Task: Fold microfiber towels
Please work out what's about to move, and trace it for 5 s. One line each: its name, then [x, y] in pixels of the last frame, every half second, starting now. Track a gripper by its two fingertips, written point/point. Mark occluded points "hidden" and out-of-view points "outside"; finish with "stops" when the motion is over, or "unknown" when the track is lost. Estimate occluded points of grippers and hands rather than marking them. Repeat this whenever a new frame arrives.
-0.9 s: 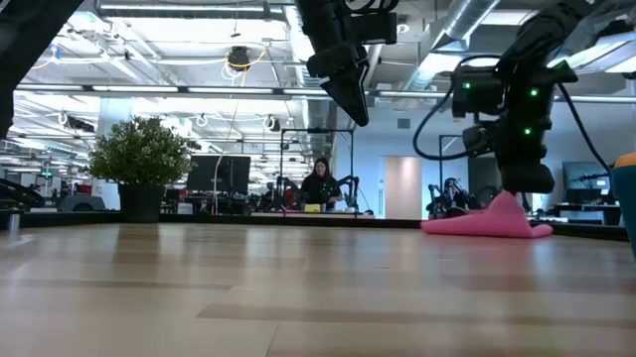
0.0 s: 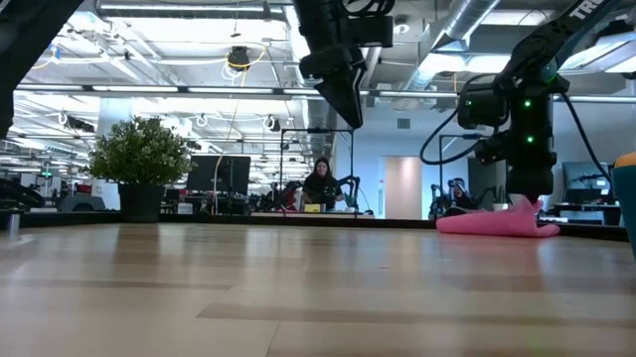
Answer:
pink microfiber towel: [500, 221] [500, 220] [499, 222] [499, 224] [499, 224] [506, 221] [539, 208] [594, 163] [622, 107] hidden hidden
robot's left gripper: [360, 124]/[357, 127] [351, 127]/[348, 130] [342, 130]/[339, 132] [340, 131]/[337, 133] [341, 131]/[337, 132] [342, 131]/[338, 131] [336, 117]/[332, 117] [338, 67]/[339, 61] [362, 11]/outside outside outside
robot's right gripper: [532, 204]/[532, 202] [528, 198]/[530, 186] [512, 189]/[513, 182] [512, 220]/[511, 208] [523, 242]/[521, 228] [527, 236]/[527, 235] [577, 208]/[576, 208] outside outside outside outside

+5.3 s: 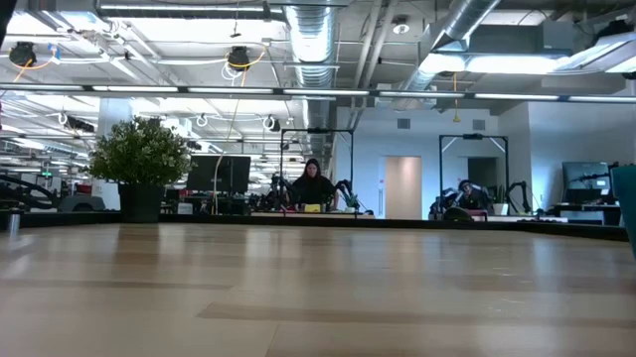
robot's left gripper: outside outside outside outside [145, 7]/[145, 7] [140, 47]/[140, 47] [138, 52]/[138, 52] stops
robot's right gripper: outside outside outside outside outside outside [592, 21]/[588, 23] [593, 41]/[584, 45] [593, 48]/[584, 52] stops

